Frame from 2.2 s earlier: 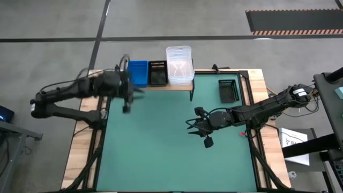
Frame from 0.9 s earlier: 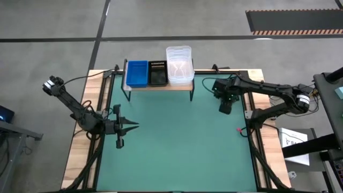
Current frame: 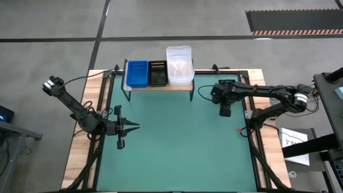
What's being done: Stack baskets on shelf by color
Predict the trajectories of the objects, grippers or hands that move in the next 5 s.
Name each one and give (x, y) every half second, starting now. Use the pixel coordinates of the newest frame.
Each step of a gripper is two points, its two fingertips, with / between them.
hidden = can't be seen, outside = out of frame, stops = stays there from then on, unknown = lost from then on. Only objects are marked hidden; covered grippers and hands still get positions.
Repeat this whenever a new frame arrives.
black plastic basket: (229, 91) (223, 100) (195, 123) (180, 98) (166, 73) (157, 62) (158, 67) (157, 69) stops
robot's left gripper: (139, 125)/(139, 126) (139, 125)/(139, 126) (138, 123)/(138, 124) (130, 114)/(131, 116) (130, 116)/(130, 118) (129, 116)/(129, 117) (129, 116)/(130, 117) (129, 115)/(129, 117) (130, 116)/(130, 118) (132, 110)/(132, 111) (152, 95)/(152, 95)
robot's right gripper: (221, 104)/(221, 100) (218, 106)/(218, 106) (194, 133)/(194, 133) (152, 122)/(152, 122) (149, 82)/(149, 82) (154, 71)/(154, 69) (153, 72)/(154, 68) (146, 71)/(146, 71) (146, 76)/(146, 76) (168, 115)/(168, 115) (186, 134)/(186, 134)

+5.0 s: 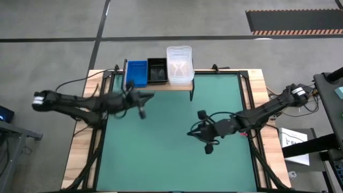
robot's left gripper: (152, 95)/(152, 95) (153, 81)/(153, 81) (153, 81)/(153, 81) (153, 79)/(153, 79) (154, 80)/(154, 80) (157, 72)/(157, 72) (158, 75)/(158, 75) (158, 74)/(158, 74) (156, 75)/(156, 75) (157, 75)/(157, 75) (159, 78)/(159, 78)
robot's right gripper: (186, 134)/(186, 134) (190, 134)/(190, 134) (191, 136)/(191, 136) stops

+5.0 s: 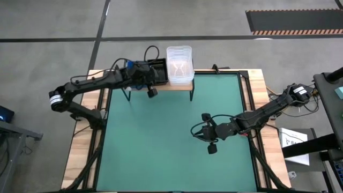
robot's left gripper: (159, 78)/(159, 78) (158, 81)/(158, 81) (137, 150)/(137, 150) (123, 129)/(123, 129) (125, 119)/(125, 119) (126, 108)/(126, 108) stops
robot's right gripper: (192, 136)/(192, 136) (193, 137)/(193, 137) (193, 122)/(193, 122) (206, 117)/(206, 117) (208, 115)/(208, 115) (209, 108)/(209, 108) stops

